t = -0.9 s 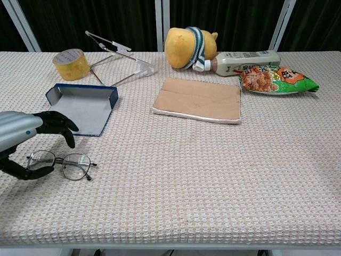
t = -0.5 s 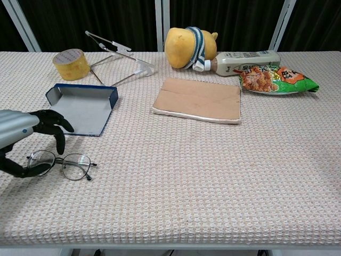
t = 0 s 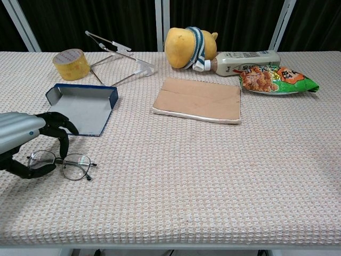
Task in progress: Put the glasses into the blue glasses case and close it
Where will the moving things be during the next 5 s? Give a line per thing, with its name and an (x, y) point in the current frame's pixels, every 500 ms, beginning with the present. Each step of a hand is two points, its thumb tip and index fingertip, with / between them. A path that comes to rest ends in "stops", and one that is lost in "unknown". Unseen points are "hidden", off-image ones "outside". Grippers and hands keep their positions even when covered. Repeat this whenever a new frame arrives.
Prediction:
black wire-frame glasses: (61, 164) (60, 164) (57, 142) (59, 92) (72, 95) (80, 97) (85, 98) stops
five-fingered robot hand: (55, 166)/(63, 157) (58, 159)/(61, 156) (54, 139)/(56, 135) (56, 89)/(59, 86) (71, 92)/(74, 88) (79, 93)/(82, 90) (78, 92)/(85, 88) (69, 99)/(79, 90) (63, 120)/(77, 102) (62, 137)/(79, 116) (66, 137)/(78, 121)

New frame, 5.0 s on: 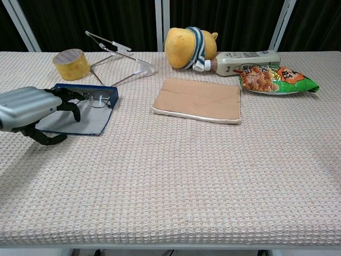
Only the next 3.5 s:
black wire-frame glasses: (87, 98) (87, 98) (82, 104) (78, 108) hidden hidden hidden hidden
blue glasses case: (78, 109) (78, 107) (76, 108) (72, 107) (82, 108) (91, 108) stops
five-fingered robot hand: (66, 137)/(78, 121) (67, 131)/(79, 119) (65, 117)/(74, 107) (59, 110)/(66, 101) (69, 104)/(76, 96) (83, 100)/(100, 74) (87, 102)/(110, 59) (87, 106)/(110, 56)

